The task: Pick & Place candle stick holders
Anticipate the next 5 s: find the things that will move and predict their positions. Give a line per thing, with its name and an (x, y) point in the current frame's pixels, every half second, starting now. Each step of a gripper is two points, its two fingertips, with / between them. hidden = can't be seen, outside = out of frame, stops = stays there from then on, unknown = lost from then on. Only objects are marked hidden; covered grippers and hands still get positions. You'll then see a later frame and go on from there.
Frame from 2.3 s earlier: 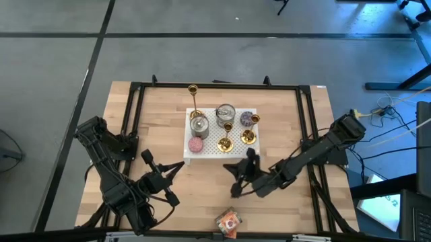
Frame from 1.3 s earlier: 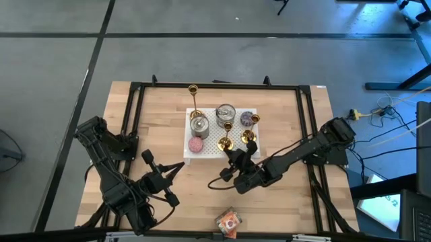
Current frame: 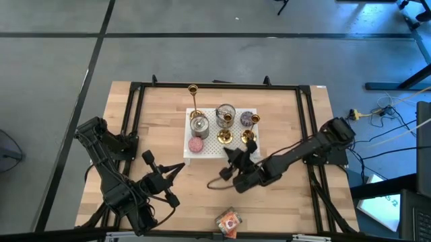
robot's left gripper: (185, 164)/(185, 164) (185, 164)/(185, 164) (185, 164)/(185, 164) (185, 165)/(185, 165) (185, 165)/(185, 165) (186, 166)/(186, 166) (187, 174)/(187, 174) (186, 178)/(186, 178) stops
robot's right gripper: (224, 147)/(224, 147) (217, 191)/(217, 190) (238, 221)/(235, 211) (243, 236)/(235, 217) (238, 230)/(230, 211) (236, 232)/(226, 215) (237, 225)/(228, 208) (231, 232)/(222, 214) (232, 227)/(223, 209) (230, 225)/(223, 207) (224, 224)/(221, 207)

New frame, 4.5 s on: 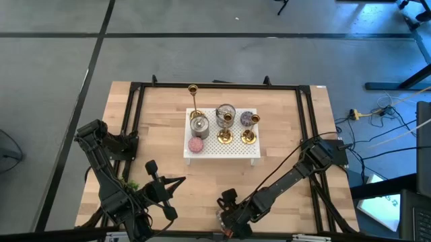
glass jar candle with orange label: (229, 220) (226, 217) (219, 214) (222, 200) (233, 187) (240, 187) (243, 184) (240, 169) (236, 160) (236, 185) (235, 209)
robot's left gripper: (186, 178)/(186, 178) (186, 178)/(186, 178) (186, 178)/(186, 178) (186, 178)/(186, 178) (185, 178)/(185, 178) (185, 178)/(185, 178) (185, 178)/(185, 178) (186, 178)/(186, 178) (180, 184)/(180, 184) (175, 193)/(175, 193) (173, 198)/(173, 198)
robot's right gripper: (230, 225)/(223, 207) (224, 224)/(221, 207) (213, 223)/(212, 204) (216, 208)/(216, 187) (222, 185)/(233, 166) (229, 191)/(240, 174) (233, 190)/(245, 175) (226, 166)/(240, 155) (224, 159)/(239, 149) (218, 180)/(233, 166) (225, 216)/(238, 198)

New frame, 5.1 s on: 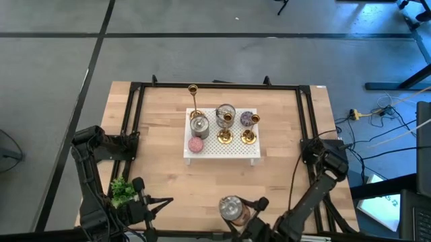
glass jar candle with orange label: (234, 210) (226, 196) (222, 202) (218, 208) (213, 216) (209, 189) (214, 176) (220, 169) (224, 161) (229, 152) (230, 150)
robot's left gripper: (173, 199)/(173, 199) (172, 194)/(172, 194) (173, 172)/(173, 172) (184, 200)/(184, 200) (192, 208)/(192, 208) (178, 184)/(178, 185) (184, 170)/(184, 171) (188, 160)/(189, 165) (193, 156)/(195, 165) stops
robot's right gripper: (223, 214)/(236, 196) (214, 197)/(229, 182) (211, 201)/(225, 184) (206, 208)/(217, 189) (203, 217)/(211, 197) (199, 195)/(206, 174) (203, 179)/(211, 159) (207, 178)/(214, 158) (210, 166)/(221, 149) (217, 154)/(229, 141) (218, 153)/(230, 141)

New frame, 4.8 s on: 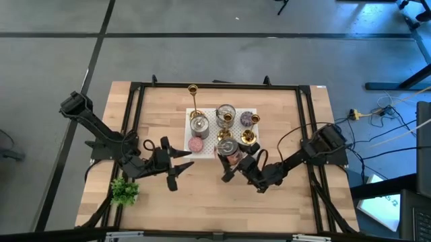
robot's right gripper: (218, 152)/(231, 140) (220, 152)/(233, 140) (221, 150)/(235, 140) (222, 149)/(236, 139) (222, 149)/(236, 139) (223, 149)/(237, 139) (224, 148)/(239, 139) (225, 148)/(240, 139) (222, 151)/(237, 141) stops

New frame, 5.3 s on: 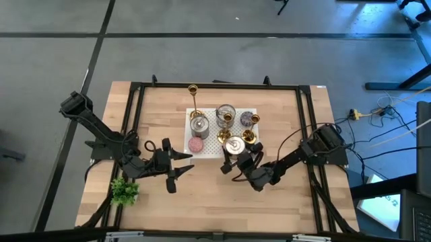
robot's right gripper: (222, 146)/(237, 136) (223, 145)/(238, 136) (223, 143)/(239, 134) (223, 141)/(239, 133) (224, 140)/(240, 131) (224, 139)/(240, 131) (220, 139)/(237, 129) (220, 138)/(237, 129) (220, 138)/(237, 128) (216, 138)/(234, 127) (216, 153)/(233, 138)

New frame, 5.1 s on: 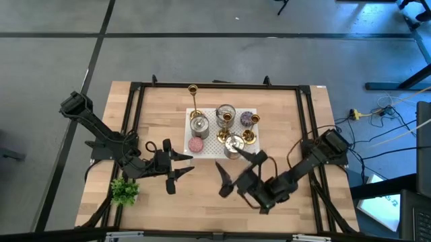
robot's left gripper: (193, 158)/(195, 167) (194, 161)/(195, 170) (195, 168)/(195, 178) (196, 177)/(195, 187) stops
robot's right gripper: (216, 158)/(233, 143) (216, 182)/(229, 165) (215, 204)/(225, 182) (214, 237)/(213, 211) outside/(211, 232) outside/(213, 239) (212, 233)/(210, 213) (213, 202)/(213, 202) (211, 215)/(211, 215) (218, 197)/(218, 197) (232, 168)/(232, 168)

